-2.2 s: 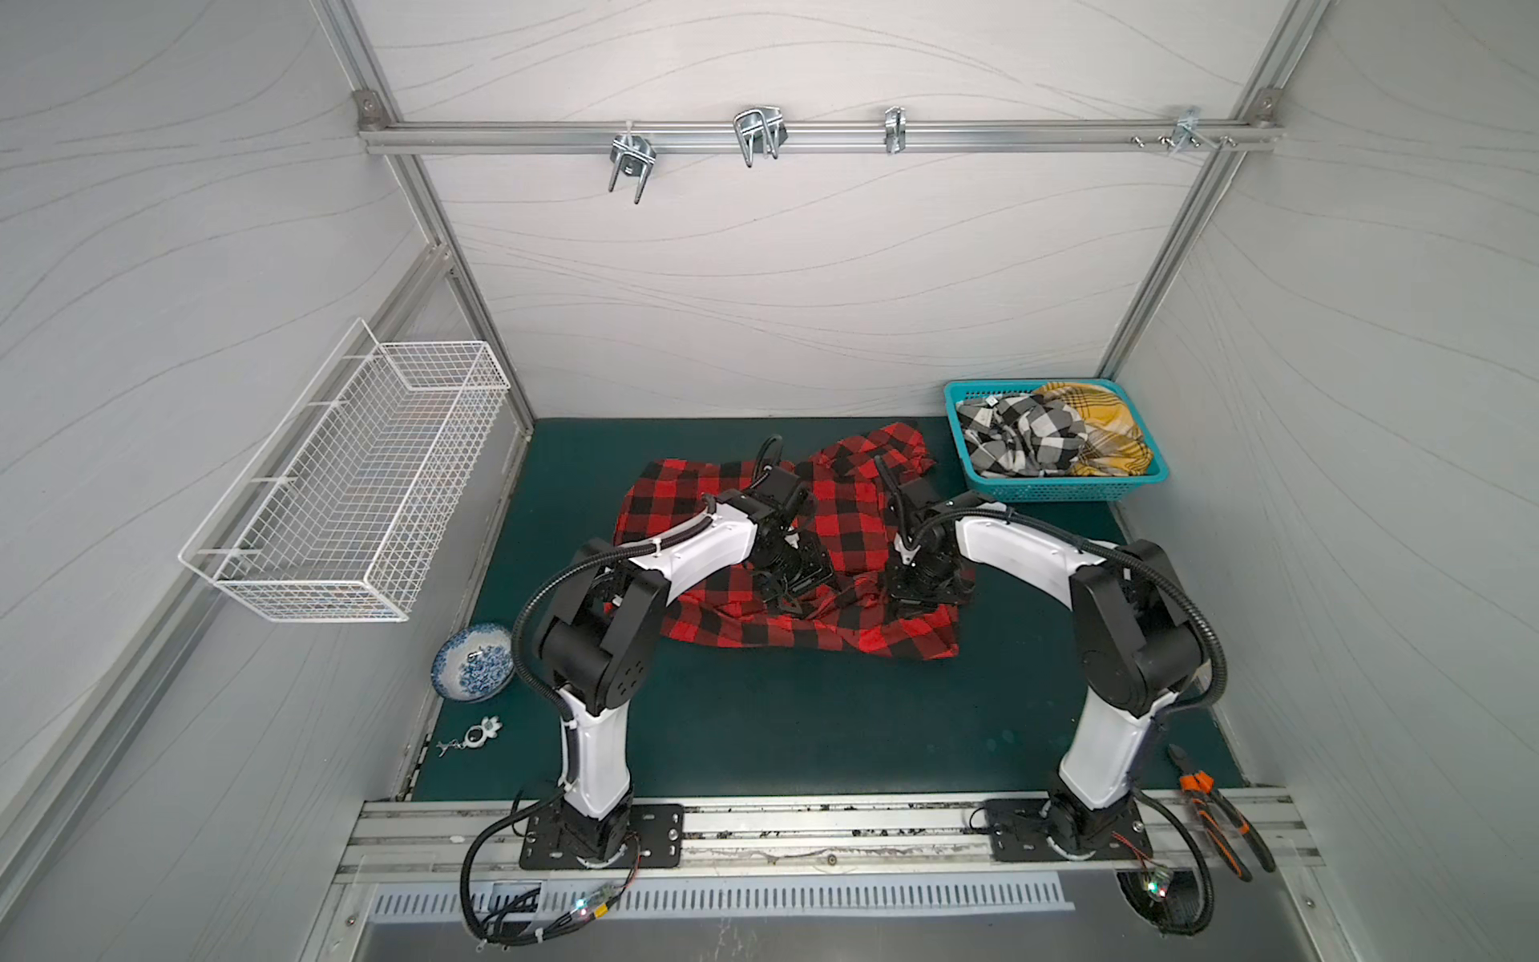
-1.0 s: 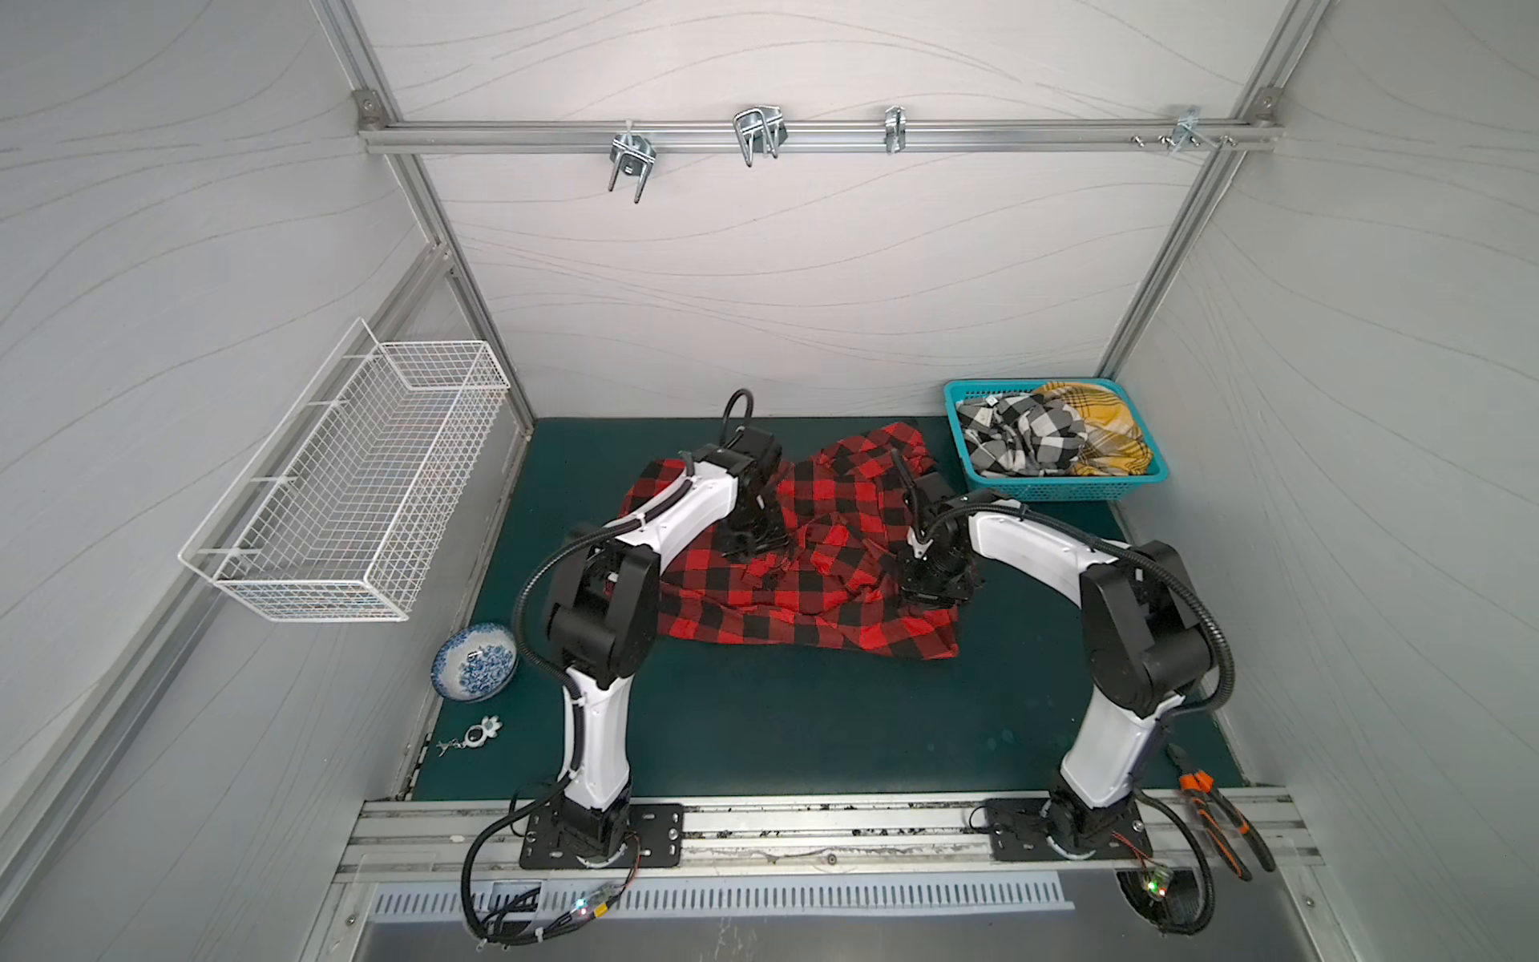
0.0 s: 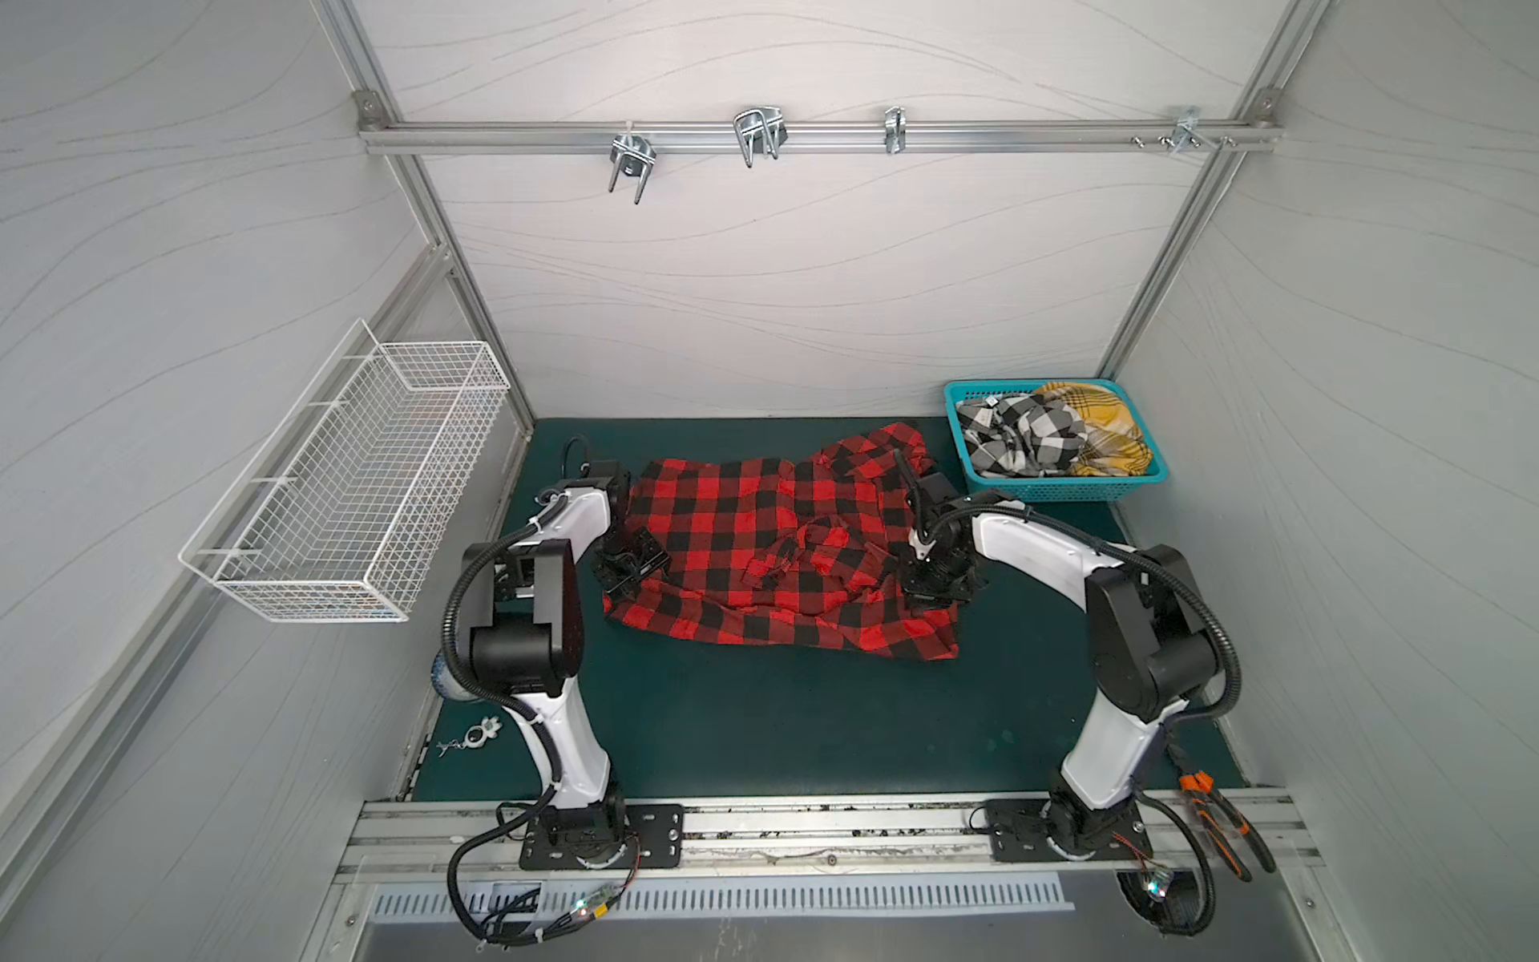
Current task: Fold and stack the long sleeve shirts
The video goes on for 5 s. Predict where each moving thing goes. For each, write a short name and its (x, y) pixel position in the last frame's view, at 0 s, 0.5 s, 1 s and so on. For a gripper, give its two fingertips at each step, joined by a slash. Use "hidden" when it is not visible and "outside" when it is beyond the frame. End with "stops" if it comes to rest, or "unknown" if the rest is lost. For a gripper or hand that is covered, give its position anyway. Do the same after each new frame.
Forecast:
left gripper: (618, 596)/(647, 584) (620, 594)/(642, 584) (603, 577)/(623, 569) (603, 574)/(622, 567) (696, 565)/(719, 561) (766, 554)/(787, 552) (769, 517)/(782, 514) (753, 504)/(762, 501) (722, 540)/(731, 538) (706, 558)/(715, 556) (679, 580)/(691, 573)
right gripper: (914, 606)/(943, 608) (914, 606)/(935, 608) (916, 568)/(935, 570) (909, 570)/(932, 572) (913, 585)/(937, 590) (914, 601)/(937, 606) (908, 611)/(928, 614) (907, 595)/(927, 607) (890, 574)/(903, 603) (890, 569)/(901, 604) (901, 569)/(917, 602)

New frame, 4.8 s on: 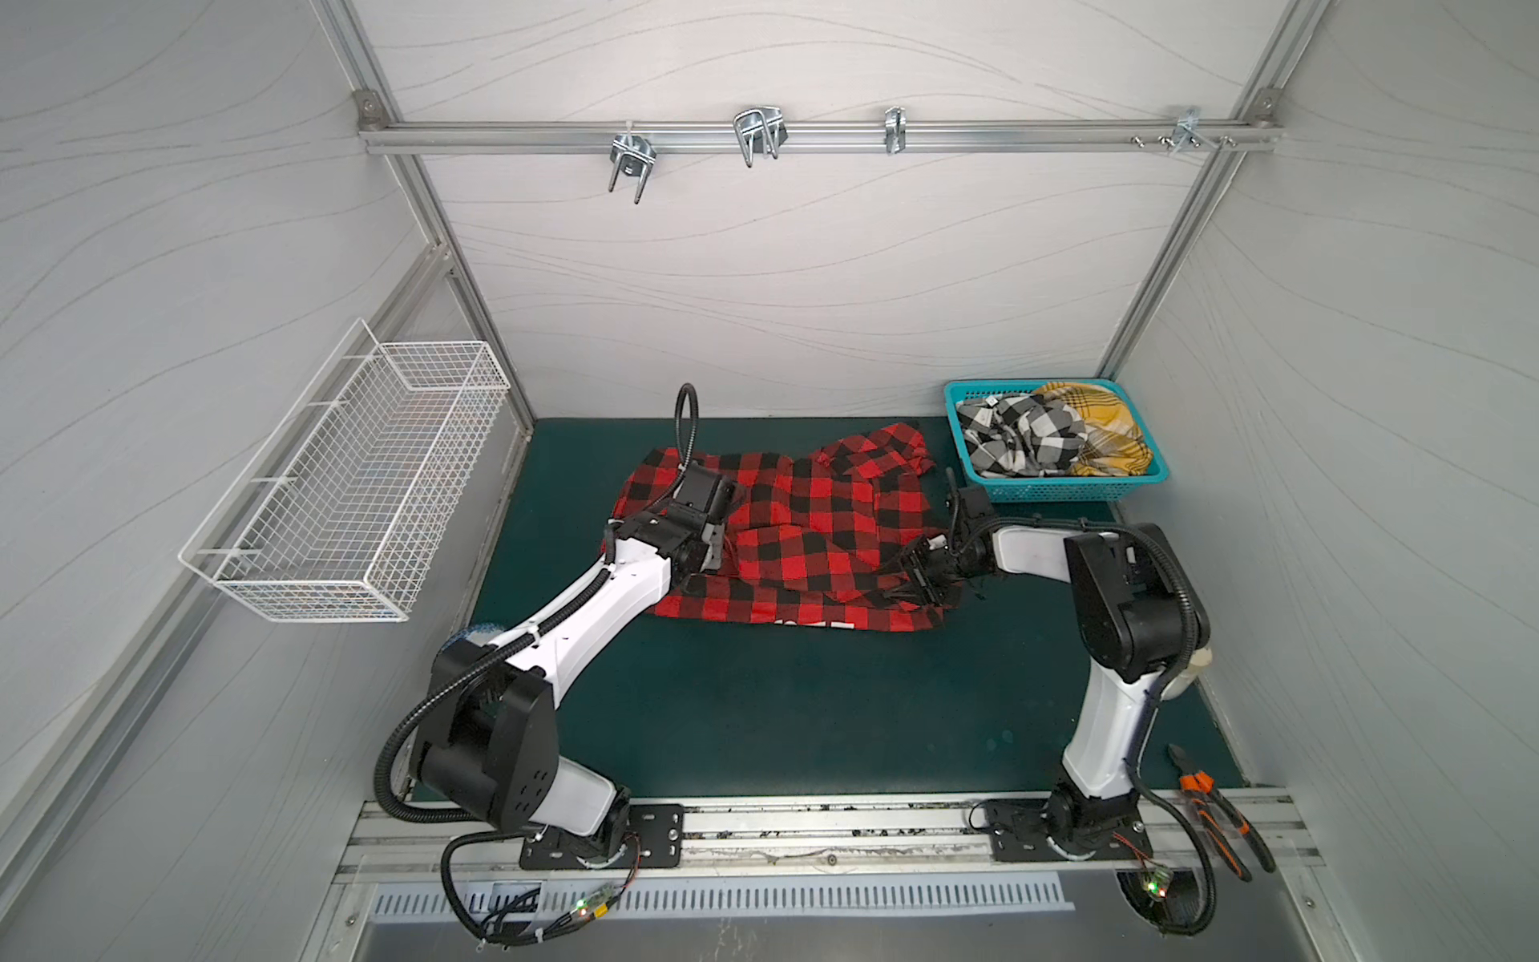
left gripper: (697, 575)/(707, 572) (652, 587)/(666, 575) (654, 618)/(681, 575) (652, 614)/(677, 576) (643, 593)/(659, 568) (618, 542)/(631, 534) (617, 557)/(632, 547) (613, 563)/(630, 553) (616, 561)/(634, 552) (616, 546)/(639, 537) (627, 585)/(651, 576)

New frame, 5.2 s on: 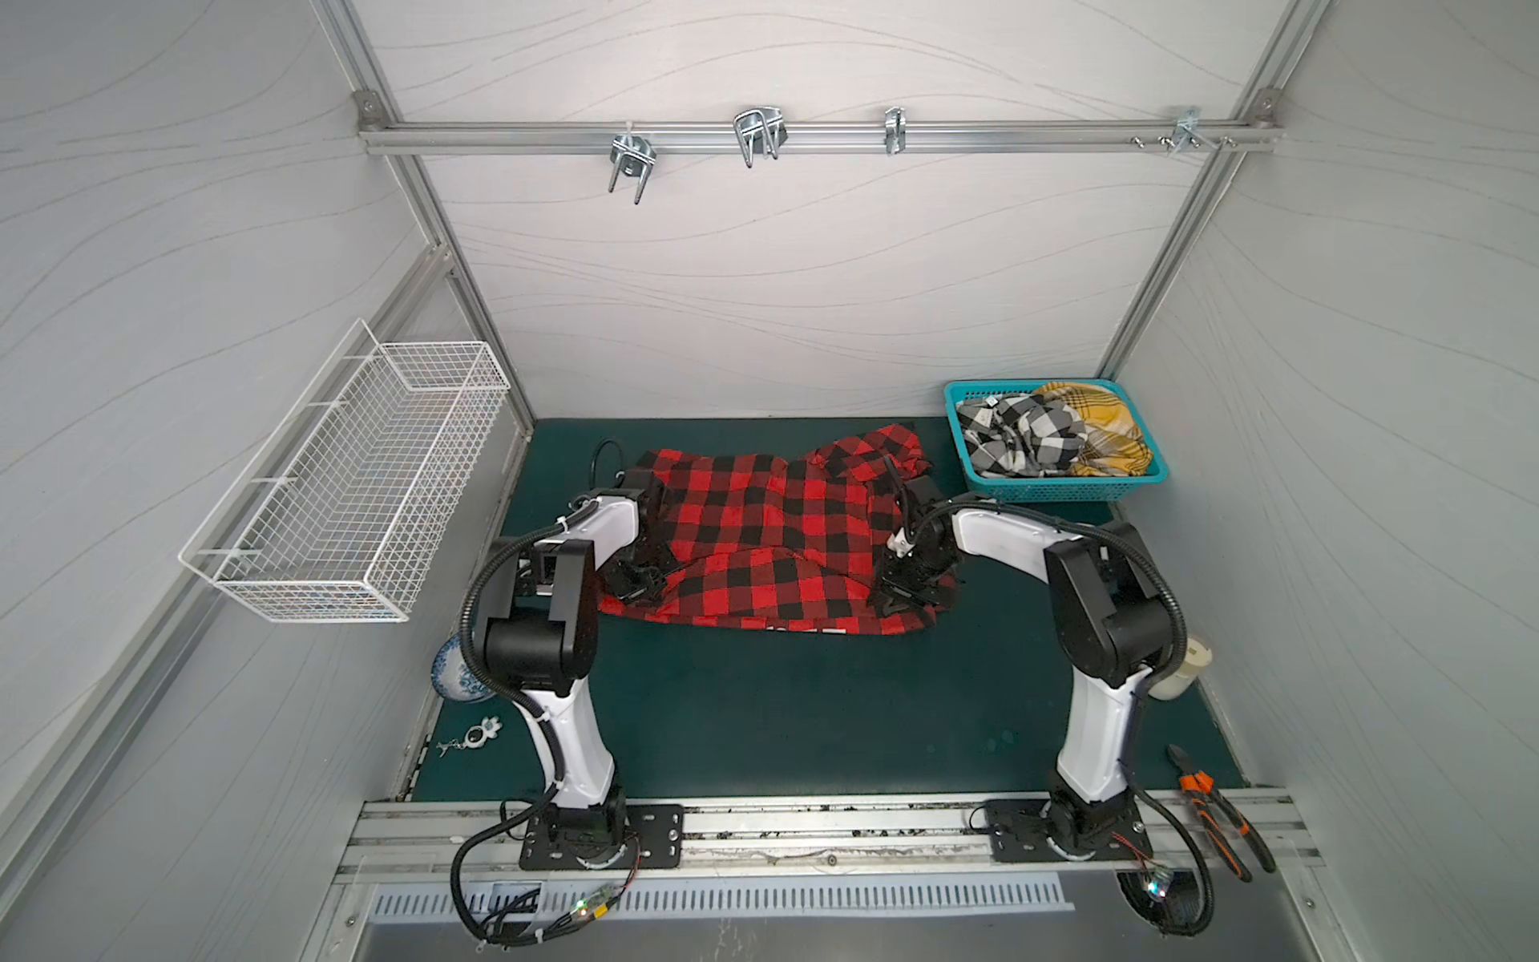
red and black plaid shirt: (784, 539) (791, 601) stops
left gripper: (632, 606)/(657, 596) (625, 673)/(649, 666) (640, 503)/(670, 491) (637, 513)/(669, 501) (640, 518)/(669, 504) (642, 513)/(664, 501) (647, 503)/(661, 495) (644, 503)/(660, 496) (639, 507)/(657, 498) stops
right gripper: (880, 606)/(907, 611) (907, 676)/(926, 678) (894, 529)/(930, 548) (901, 524)/(937, 546) (907, 509)/(941, 531) (904, 488)/(934, 505) (887, 484)/(912, 496) (885, 487)/(906, 496) (899, 476)/(924, 488) (885, 488)/(910, 500) (872, 496)/(896, 507)

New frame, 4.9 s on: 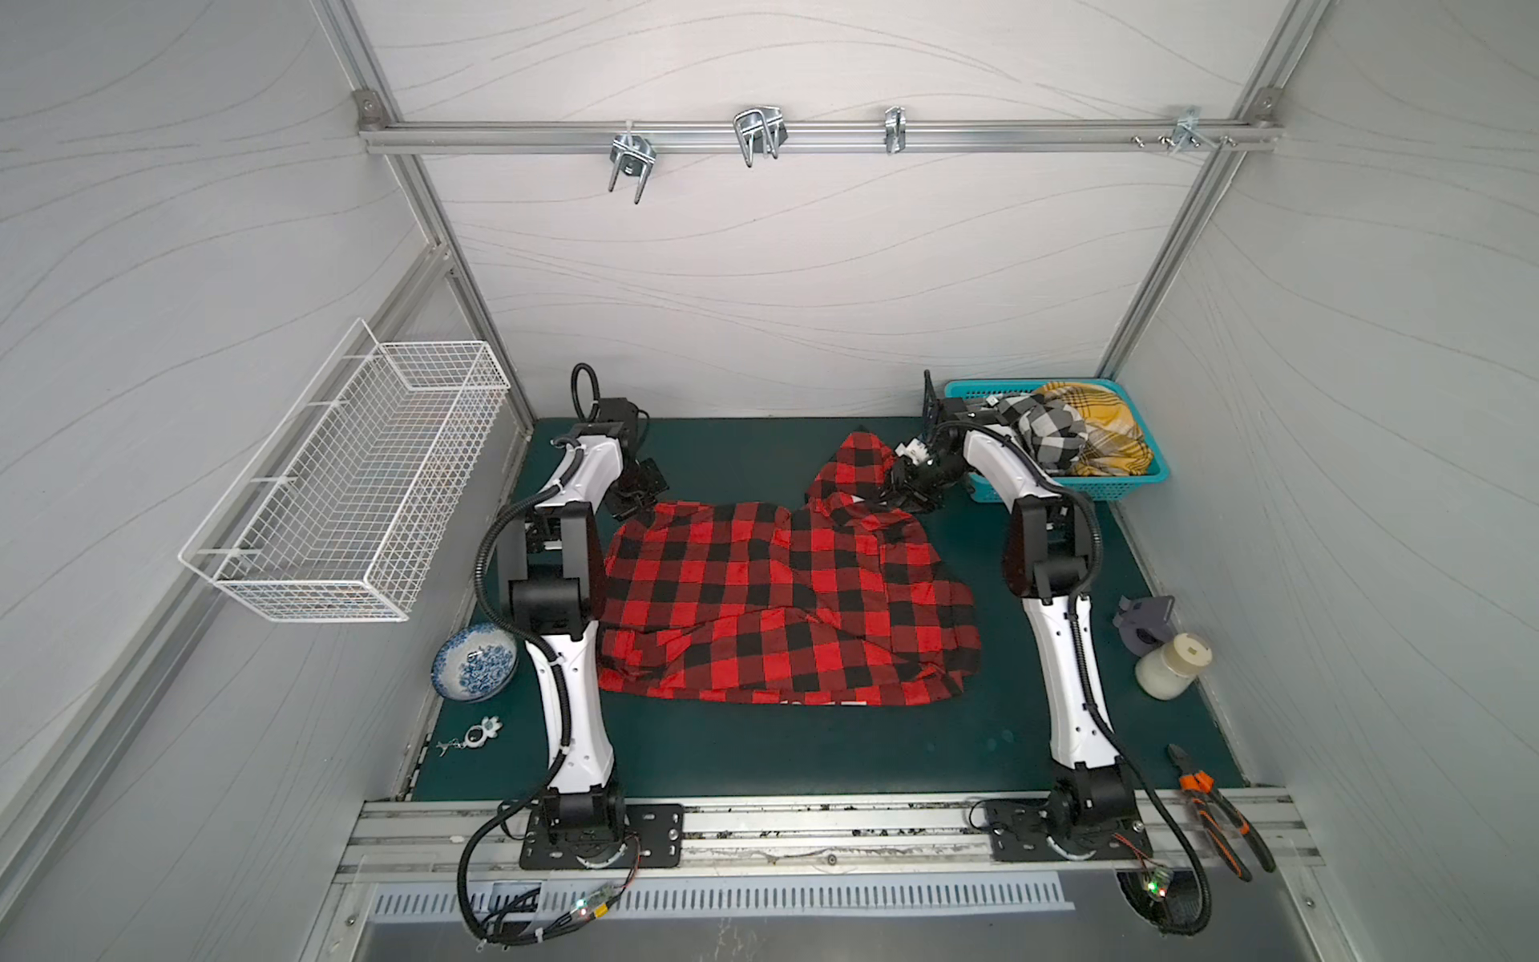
left gripper: (637, 517)/(661, 500) (637, 517)/(661, 500) (638, 517)/(662, 500) (640, 517)/(664, 500) (638, 517)/(661, 501) (629, 519)/(646, 506) (615, 536)/(631, 524) (609, 547)/(626, 533) (603, 559)/(623, 544) (596, 575)/(623, 556) (601, 578)/(633, 555)
right gripper: (873, 498)/(899, 510) (874, 492)/(894, 501) (885, 490)/(906, 503) (884, 492)/(905, 504) (869, 496)/(887, 503) (887, 485)/(902, 493) (906, 519)/(920, 526) (900, 554)/(915, 561) (899, 573)/(917, 582) (905, 568)/(930, 584) (909, 536)/(940, 555)

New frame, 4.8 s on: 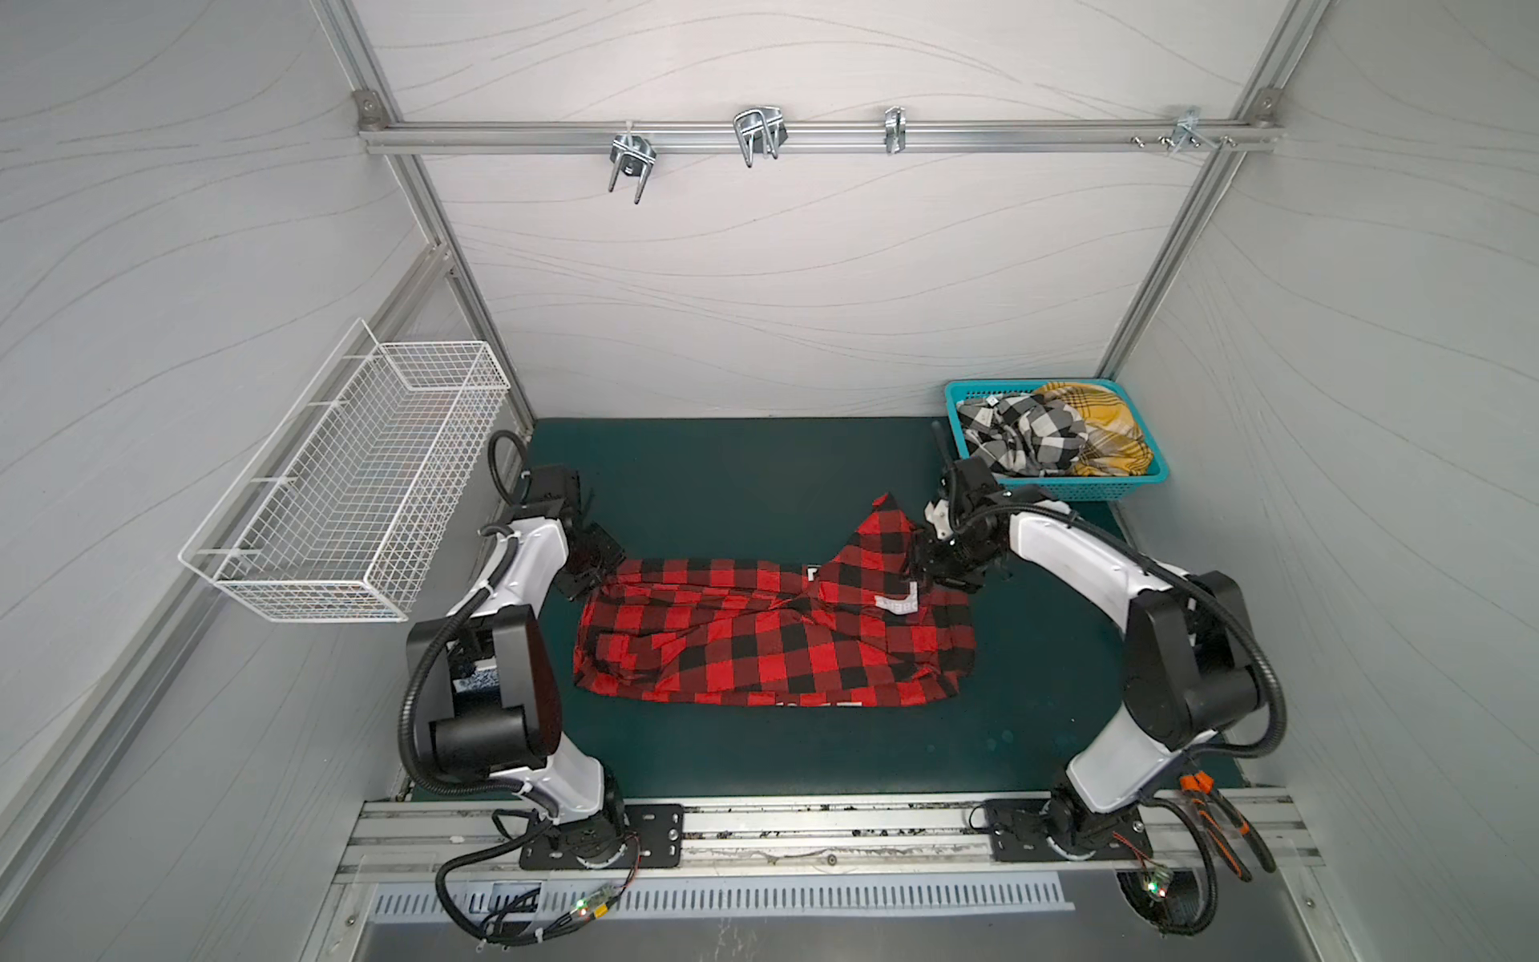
left gripper: (592, 584)/(623, 563) (616, 568)/(649, 544) (616, 611)/(647, 599) (611, 611)/(645, 599) (666, 590)/(703, 577) (721, 570)/(762, 556) (740, 563)/(781, 549) (726, 553)/(767, 539) (801, 512)/(808, 498) (808, 563)/(820, 541) (796, 553)/(807, 536)
right gripper: (909, 565)/(938, 584) (909, 493)/(943, 510) (880, 493)/(904, 503) (878, 515)/(895, 519) (885, 546)/(907, 557) (892, 577)/(919, 594) (863, 606)/(888, 610) (887, 606)/(902, 604) (858, 558)/(866, 568) (849, 565)/(858, 577) (871, 554)/(884, 571)

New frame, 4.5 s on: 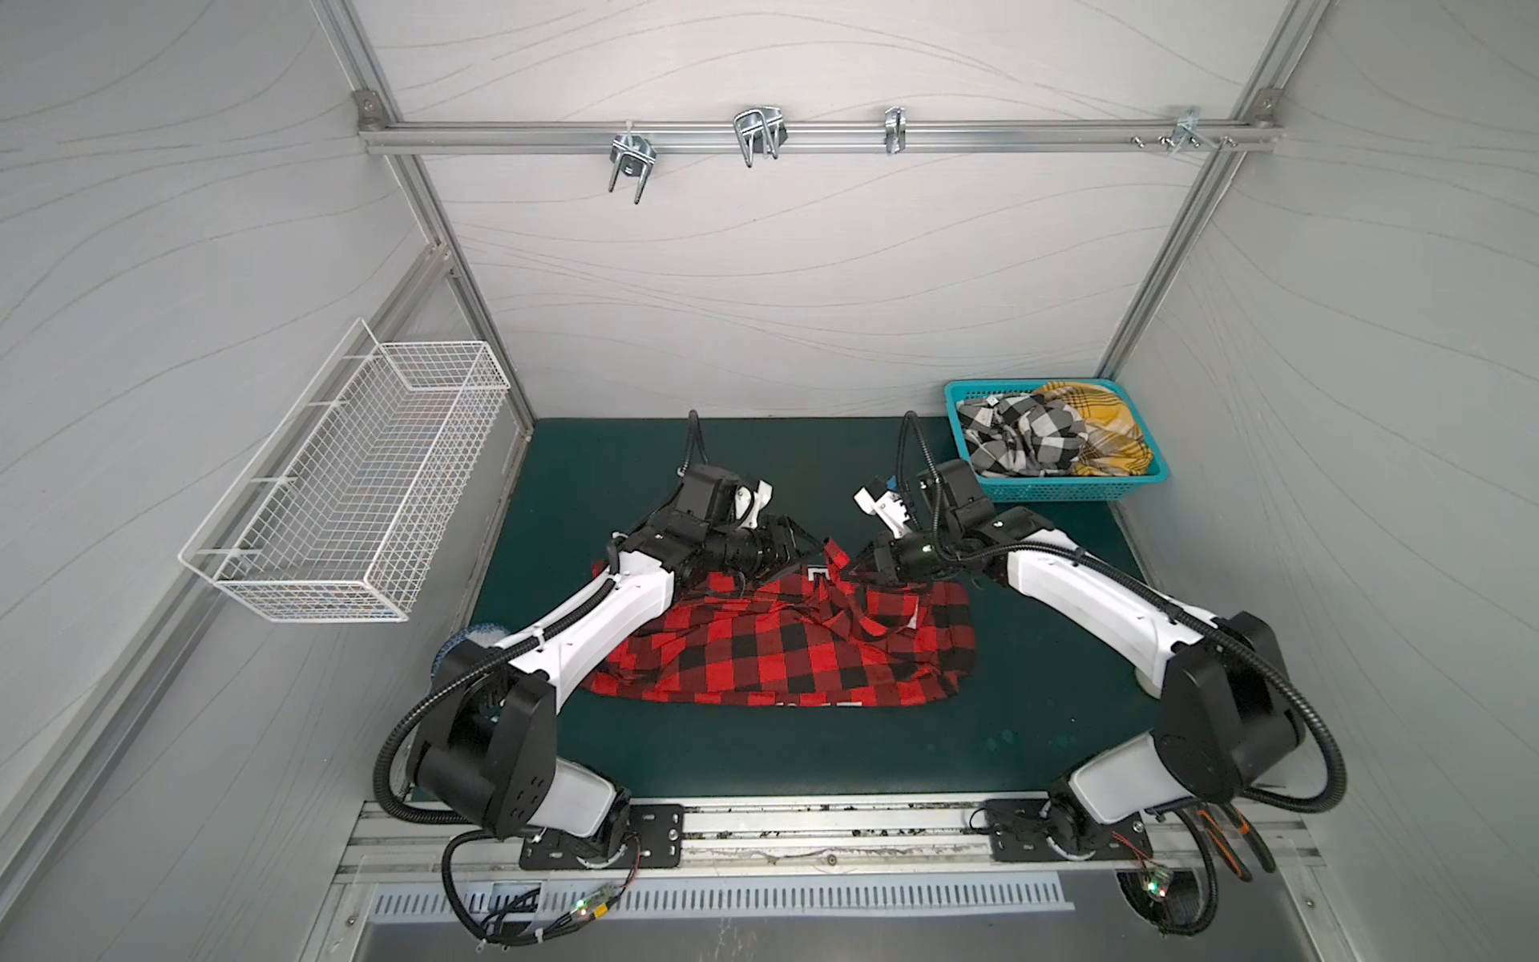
left gripper: (808, 563)/(820, 541) (796, 553)/(807, 536) (784, 542)/(794, 530) (768, 542)/(777, 532) (745, 555)/(753, 544) (724, 570)/(733, 558) (670, 642)/(683, 630) (647, 616)/(671, 601) (635, 587)/(664, 572) (615, 611)/(642, 592) (605, 614)/(632, 598)
right gripper: (849, 565)/(858, 577) (871, 554)/(884, 571) (893, 543)/(910, 564) (910, 551)/(929, 576) (917, 587)/(938, 614) (921, 613)/(945, 645) (931, 621)/(950, 648) (933, 616)/(952, 637) (909, 592)/(933, 613) stops

